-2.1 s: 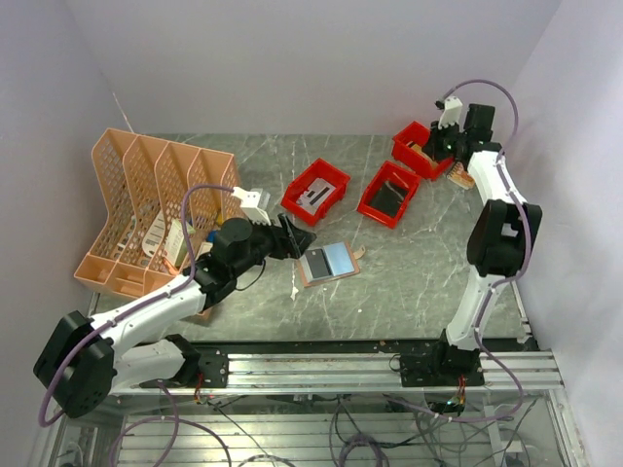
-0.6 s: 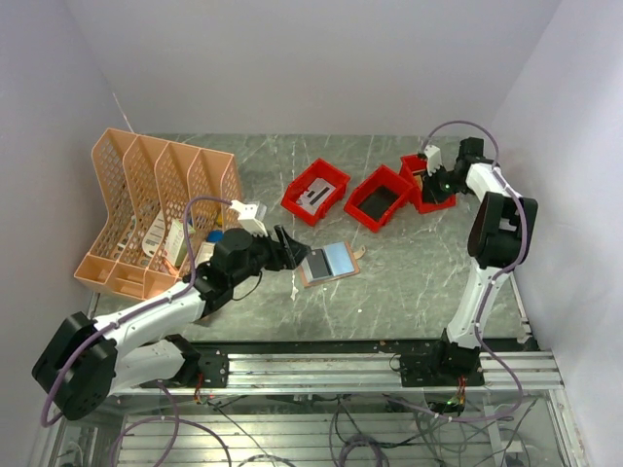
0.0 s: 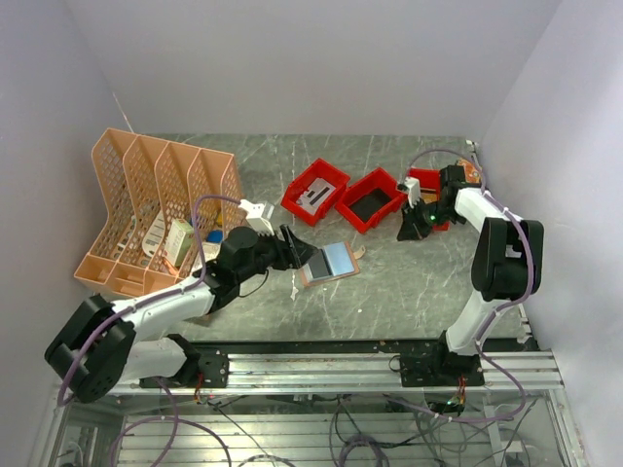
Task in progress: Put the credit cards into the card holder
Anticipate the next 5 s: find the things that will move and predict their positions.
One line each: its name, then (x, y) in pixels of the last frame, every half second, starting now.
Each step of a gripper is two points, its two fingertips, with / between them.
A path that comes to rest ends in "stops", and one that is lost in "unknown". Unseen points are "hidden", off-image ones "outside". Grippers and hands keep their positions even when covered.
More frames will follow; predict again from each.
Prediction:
red bin with gold cards: (427, 199) (428, 199) (428, 209) (421, 228) (420, 231) stops
gold credit card with black stripe: (425, 203) (423, 204) (424, 215) (419, 234) (418, 236) (418, 236) (416, 237) stops
robot's left gripper: (299, 248)/(316, 248) (306, 248)/(320, 248) (306, 248)/(321, 248) (310, 249)/(323, 249) (353, 262)/(366, 263) (386, 270)/(398, 270) (396, 268)/(407, 269) (396, 265)/(407, 266) stops
robot's right gripper: (398, 238)/(399, 237) (424, 201)/(426, 199) (422, 223)/(423, 222) (397, 240)/(398, 238) (413, 230)/(420, 218) (412, 235)/(421, 223) (412, 239)/(417, 231) (411, 235)/(414, 231) (406, 248)/(408, 246) (403, 243)/(405, 242) (406, 235)/(406, 235)

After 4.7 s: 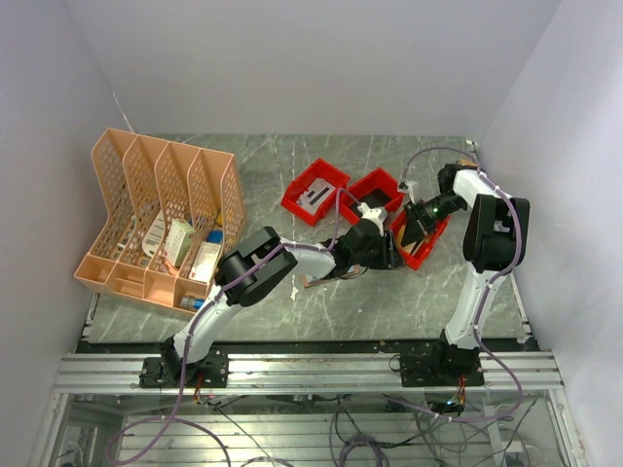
gold credit card with black stripe: (411, 236) (411, 235) (410, 235) (411, 234) (413, 234) (414, 232) (420, 222) (416, 210) (410, 199) (402, 202) (382, 209)
robot's left gripper: (395, 263)/(405, 263) (394, 262)/(404, 263) (393, 262)/(403, 262) (392, 261)/(402, 261) (391, 260)/(401, 260) (391, 260)/(401, 261) (390, 261)/(400, 261) (385, 262)/(395, 262) (372, 235)/(385, 237) (345, 223)/(359, 222) (323, 232)/(336, 234)
robot's right gripper: (402, 245)/(403, 245) (408, 235)/(408, 235) (406, 236)/(407, 236) (411, 231)/(412, 231) (413, 229)/(414, 229) (415, 227)/(415, 227) (422, 216)/(423, 216) (426, 207)/(427, 207) (415, 193)/(415, 194) (410, 195)/(410, 196) (382, 208)/(382, 208)

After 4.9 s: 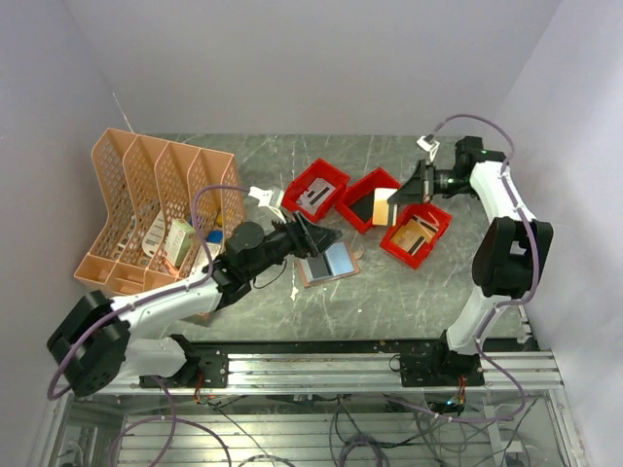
gold credit card with black stripe: (386, 206) (356, 234) (343, 257) (339, 262) (333, 260) (326, 261) (319, 259) (319, 257) (318, 259) stops
robot's left gripper: (326, 231)/(340, 232) (318, 248)/(331, 257) (325, 247)/(334, 257) (335, 259)/(335, 260) (330, 255)/(330, 255) (315, 258)/(315, 258) (311, 254)/(311, 254) (314, 252)/(314, 252) (313, 253)/(313, 253) stops
robot's right gripper: (387, 201)/(388, 201) (356, 229)/(356, 228) (340, 256)/(340, 255) (340, 258)/(340, 258) (342, 266)/(338, 256) (359, 256)/(357, 235) (364, 247)/(363, 240) (354, 236)/(354, 234) (353, 240)/(353, 238) (349, 247)/(349, 245) (348, 248)/(348, 247)

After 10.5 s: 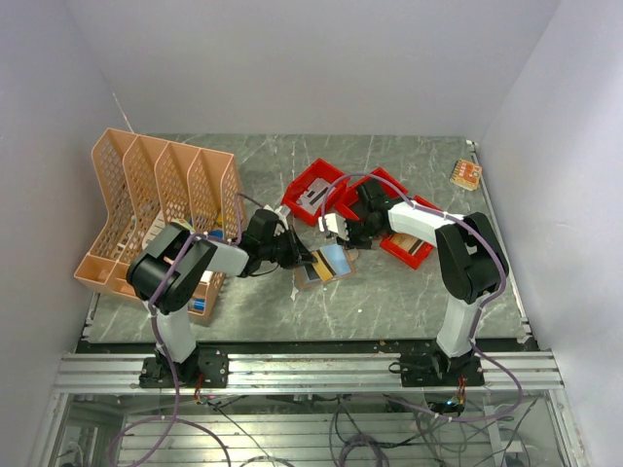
robot's left gripper: (317, 261)/(317, 261) (318, 261)/(318, 261) (316, 262)/(316, 262) (315, 262)/(315, 262) (316, 263)/(316, 263) (315, 263)/(316, 263) (315, 264)/(316, 263) (315, 263)/(317, 262) (314, 263)/(318, 261) (309, 262)/(314, 260) (299, 242)/(304, 242)
robot's right gripper: (344, 249)/(344, 248) (344, 249)/(344, 248) (340, 249)/(340, 248) (338, 248)/(338, 247) (334, 249)/(334, 247) (327, 246)/(326, 241) (308, 281)/(307, 280) (311, 271)/(311, 270) (322, 268)/(322, 267) (331, 260)/(330, 256) (332, 263)/(333, 253)

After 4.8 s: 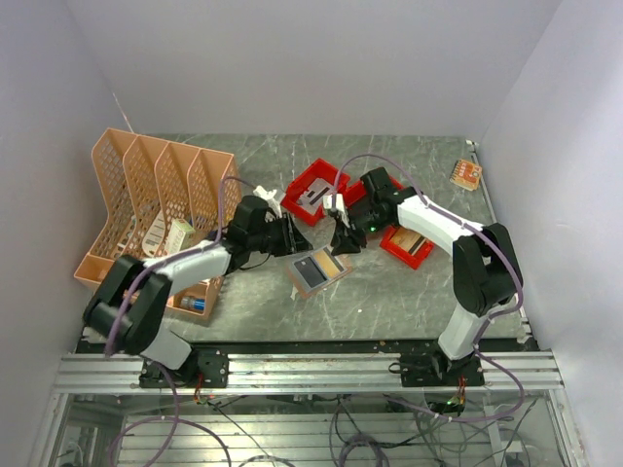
robot's left gripper: (307, 249)/(312, 248) (274, 244)/(293, 246) (287, 269)/(304, 269) (292, 284)/(307, 283) (294, 283)/(308, 281) stops
robot's right gripper: (332, 254)/(331, 247) (335, 266)/(339, 256) (335, 269)/(341, 262) (335, 269)/(342, 262) (333, 268)/(337, 263) (337, 262)/(342, 258) (337, 264)/(343, 261) (336, 265)/(342, 261) (332, 264)/(336, 262) (329, 263)/(331, 263) (328, 265)/(329, 264)

